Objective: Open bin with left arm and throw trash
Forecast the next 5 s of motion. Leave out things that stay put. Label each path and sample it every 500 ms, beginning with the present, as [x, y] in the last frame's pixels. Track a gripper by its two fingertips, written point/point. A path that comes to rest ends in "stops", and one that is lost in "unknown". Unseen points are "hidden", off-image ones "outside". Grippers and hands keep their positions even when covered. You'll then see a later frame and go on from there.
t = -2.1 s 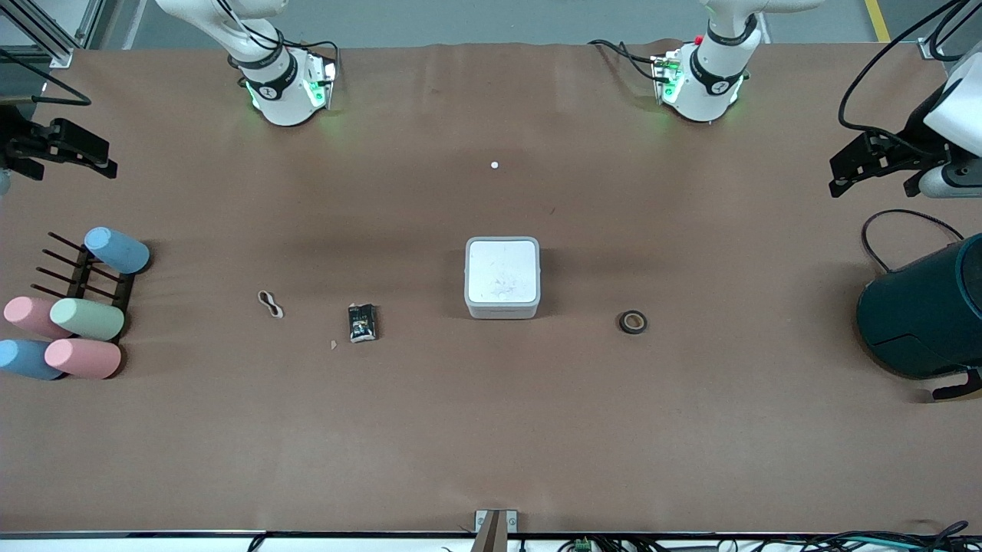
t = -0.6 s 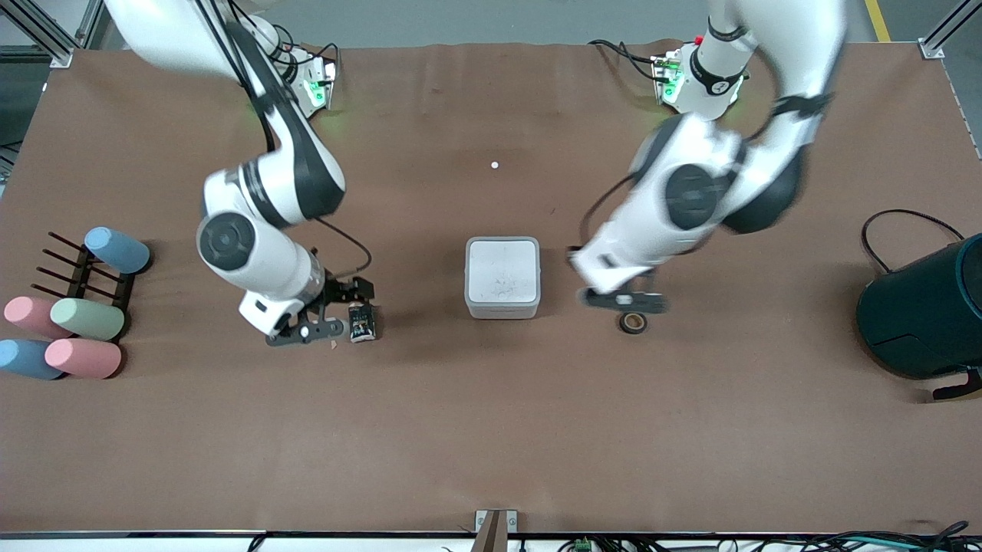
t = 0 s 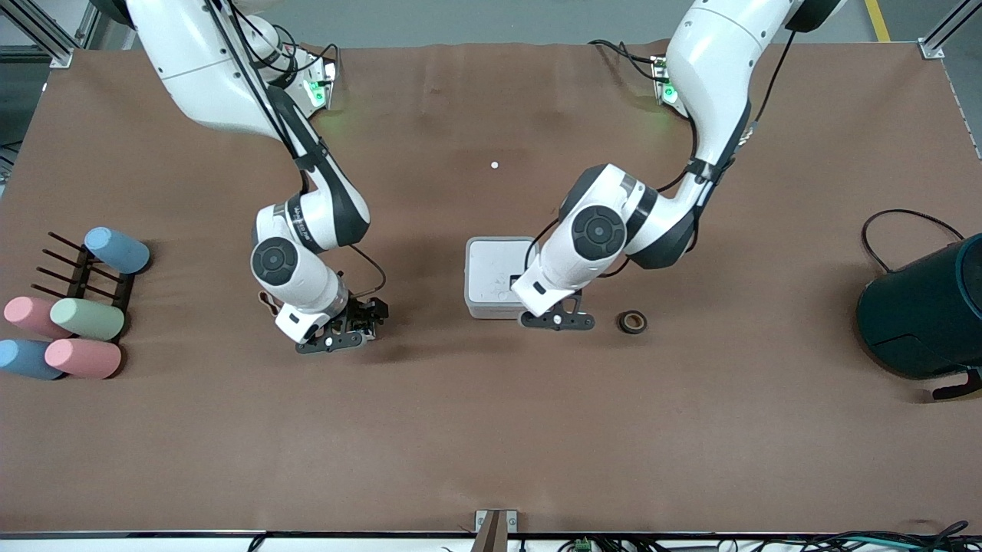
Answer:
small black packet: [362, 322] [362, 322] [362, 322] [362, 322] [364, 324] [375, 320] [475, 275] [491, 276] [488, 277] stops
robot's left gripper: [532, 296]/[532, 296] [505, 286]/[505, 286] [500, 288]/[500, 288] [573, 301]/[574, 302] [634, 340]/[657, 343] [610, 323]/[650, 327] [612, 322]/[641, 324] [611, 322]/[635, 323] [611, 312]/[634, 312] [598, 304]/[621, 304] [543, 289]/[566, 288]
robot's right gripper: [339, 328]/[379, 321] [349, 323]/[388, 315] [349, 320]/[385, 313] [343, 321]/[377, 316] [355, 320]/[368, 319] [366, 319]/[379, 320] [466, 280]/[480, 283] [485, 276]/[498, 278] [478, 268]/[492, 269] [467, 267]/[503, 270] [399, 281]/[435, 289]

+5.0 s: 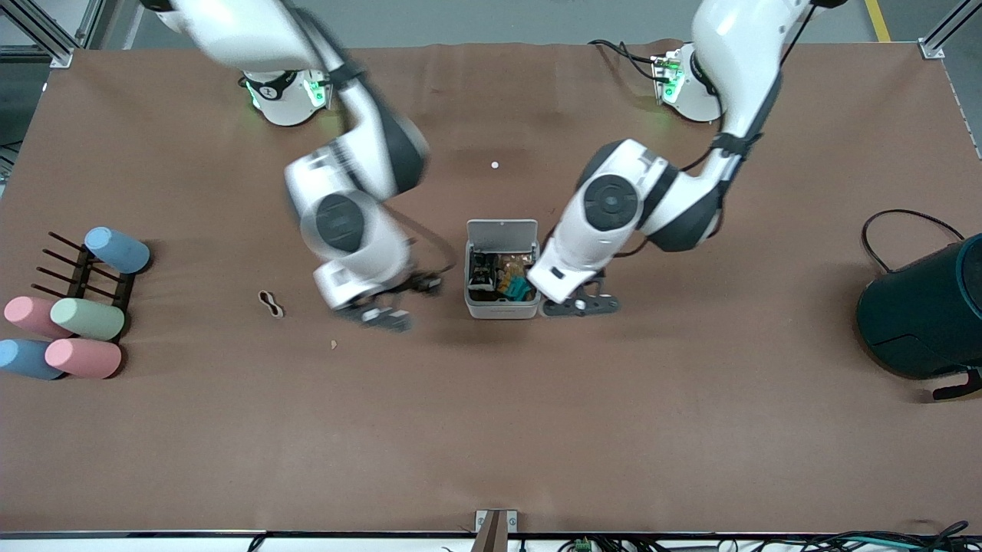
white looped strip: [270, 304] [270, 304] [270, 304] [270, 304] [270, 304] [270, 304] [315, 308] [432, 290] [488, 268] stops
robot's left gripper: [542, 289]/[565, 288] [512, 279]/[533, 277] [530, 297]/[575, 289] [650, 310]/[702, 302] [777, 251]/[841, 248] [855, 205]/[924, 206] [869, 205]/[940, 205] stops
robot's right gripper: [397, 282]/[433, 290] [258, 324]/[292, 329] [220, 330]/[257, 328] [243, 320]/[281, 311] [256, 312]/[292, 302] [270, 301]/[283, 297] [325, 314]/[333, 314] [440, 305]/[449, 307] [483, 272]/[492, 274] [479, 263]/[486, 264] [482, 262]/[491, 264]

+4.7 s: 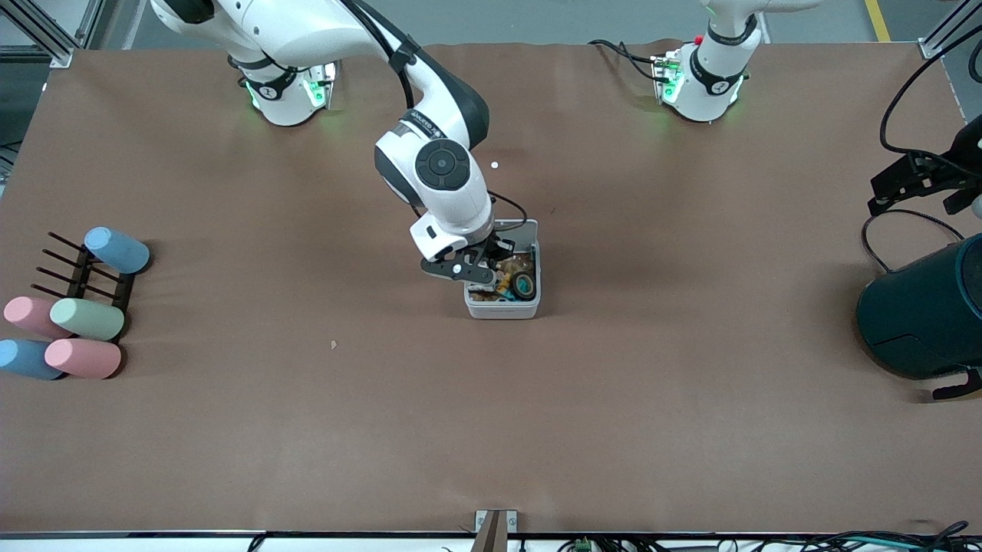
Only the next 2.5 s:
robot's right gripper: [482, 259]/[490, 261] [479, 263]/[493, 266] [474, 266]/[497, 271] [411, 268]/[439, 278] [231, 240]/[265, 246] [111, 189]/[171, 188]

